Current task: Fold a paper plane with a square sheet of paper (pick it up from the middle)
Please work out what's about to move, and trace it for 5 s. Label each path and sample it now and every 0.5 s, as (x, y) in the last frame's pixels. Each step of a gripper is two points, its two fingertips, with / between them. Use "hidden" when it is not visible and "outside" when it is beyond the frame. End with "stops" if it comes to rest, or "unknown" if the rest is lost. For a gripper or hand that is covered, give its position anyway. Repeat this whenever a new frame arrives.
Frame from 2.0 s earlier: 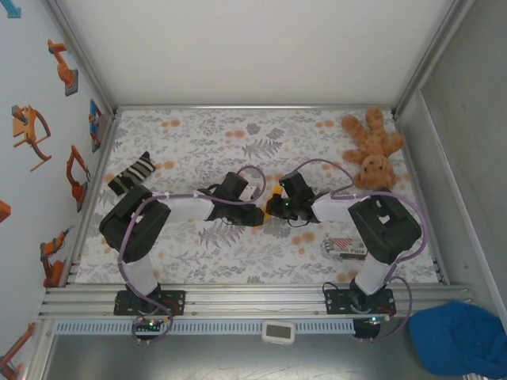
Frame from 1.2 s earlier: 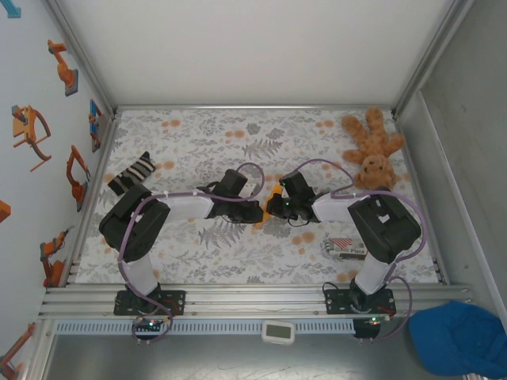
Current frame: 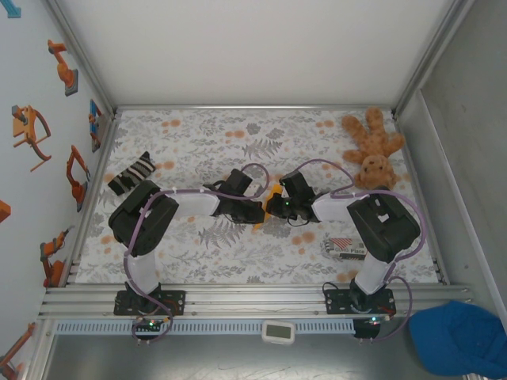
robot's left gripper: (264, 221)/(264, 221) (261, 224)/(261, 224) (251, 234)/(251, 234) (257, 221)/(257, 221) (261, 221)/(261, 221) (252, 235)/(252, 235) (254, 220)/(254, 220) (265, 217)/(265, 217) stops
robot's right gripper: (267, 209)/(268, 209) (266, 209)/(267, 209) (266, 209)/(267, 209) (266, 209)/(267, 209) (266, 209)/(267, 209) (266, 209)/(266, 209) (265, 212)/(266, 212) (267, 212)/(268, 212) (270, 210)/(270, 210) (275, 205)/(275, 205) (278, 202)/(278, 202)

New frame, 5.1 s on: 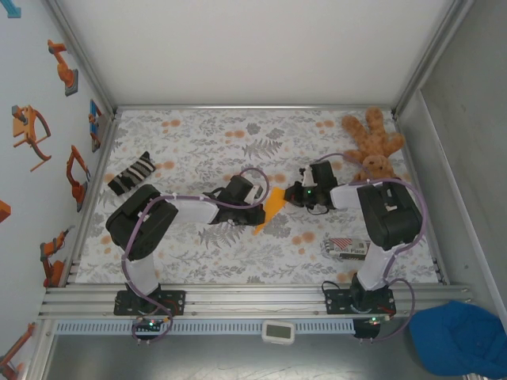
orange paper plane: (273, 206) (273, 206) (273, 206) (273, 206) (272, 206) (271, 207) (271, 208) (270, 208) (271, 211) (272, 215) (249, 197)
robot's left gripper: (264, 220)/(264, 220) (264, 220)/(264, 220) (264, 220)/(264, 220) (264, 220)/(264, 220) (265, 221)/(265, 221) (252, 201)/(262, 202) (197, 197)/(222, 194) (192, 199)/(218, 195) (192, 200)/(218, 196) (191, 200)/(217, 196) (183, 205)/(207, 196)
robot's right gripper: (284, 197)/(284, 197) (307, 182)/(307, 182) (276, 207)/(276, 207) (268, 213)/(268, 213) (288, 191)/(289, 191) (299, 179)/(305, 182) (267, 197)/(283, 201) (266, 199)/(281, 203) (271, 202)/(281, 205) (279, 207)/(281, 208) (262, 190)/(262, 190)

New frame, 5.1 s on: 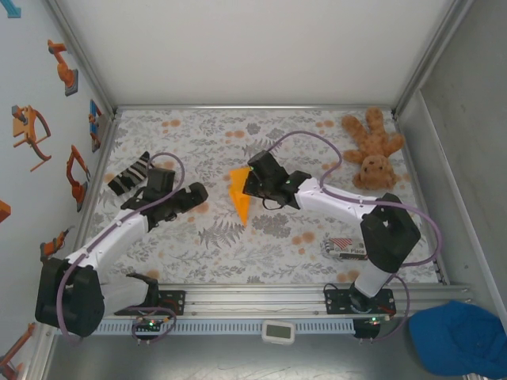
orange paper plane: (241, 191) (231, 208) (237, 208) (237, 208) (237, 207) (237, 205) (237, 205) (235, 207) stops
robot's left gripper: (180, 205)/(203, 194) (191, 208)/(205, 196) (213, 211)/(225, 203) (223, 205)/(230, 201) (226, 204)/(226, 204) (221, 201)/(221, 201) (222, 206)/(222, 206) stops
robot's right gripper: (250, 185)/(250, 185) (238, 200)/(239, 200) (244, 204)/(245, 204) (244, 204)/(244, 204) (246, 202)/(246, 202) (252, 196)/(253, 196) (254, 201)/(254, 201) (257, 194)/(267, 197) (231, 215)/(243, 215) (225, 217)/(237, 216) (226, 221)/(239, 219)

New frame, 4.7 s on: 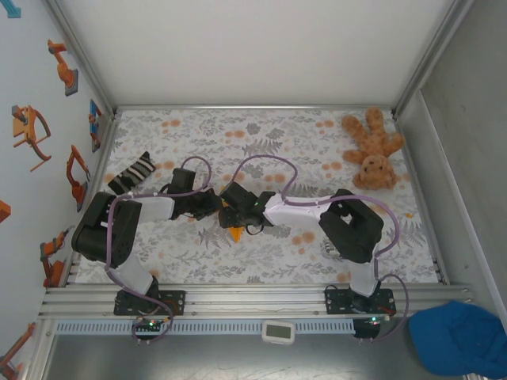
orange paper plane: (234, 208) (234, 208) (234, 208) (242, 206) (258, 182) (264, 174) (264, 172) stops
robot's left gripper: (224, 206)/(224, 206) (224, 206)/(224, 206) (224, 206)/(224, 206) (214, 202)/(221, 198) (187, 199)/(204, 189) (185, 203)/(203, 193) (186, 205)/(203, 195) (186, 206)/(204, 195) (182, 207)/(203, 195) stops
robot's right gripper: (224, 219)/(238, 217) (230, 222)/(241, 220) (234, 221)/(241, 220) (241, 216)/(241, 216) (263, 189)/(263, 189) (266, 183)/(267, 183) (263, 183)/(268, 183) (261, 182)/(270, 182) (260, 181)/(271, 181) (260, 180)/(271, 180) (261, 172)/(273, 172)

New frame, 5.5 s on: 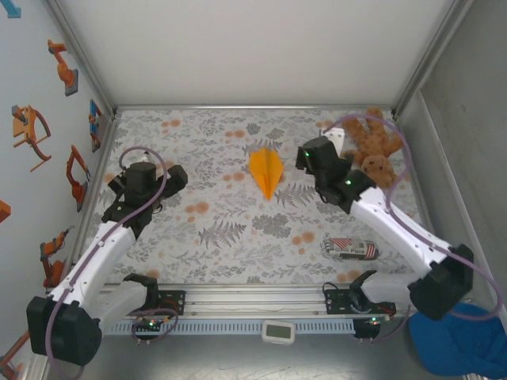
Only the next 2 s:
robot's left gripper: (154, 184)/(179, 172) (130, 187)/(158, 178) (136, 184)/(164, 181) (139, 184)/(165, 182) (142, 176)/(168, 174)
robot's right gripper: (307, 151)/(338, 156) (366, 189)/(394, 201) (355, 181)/(384, 189) (347, 180)/(375, 186) (348, 174)/(375, 179)

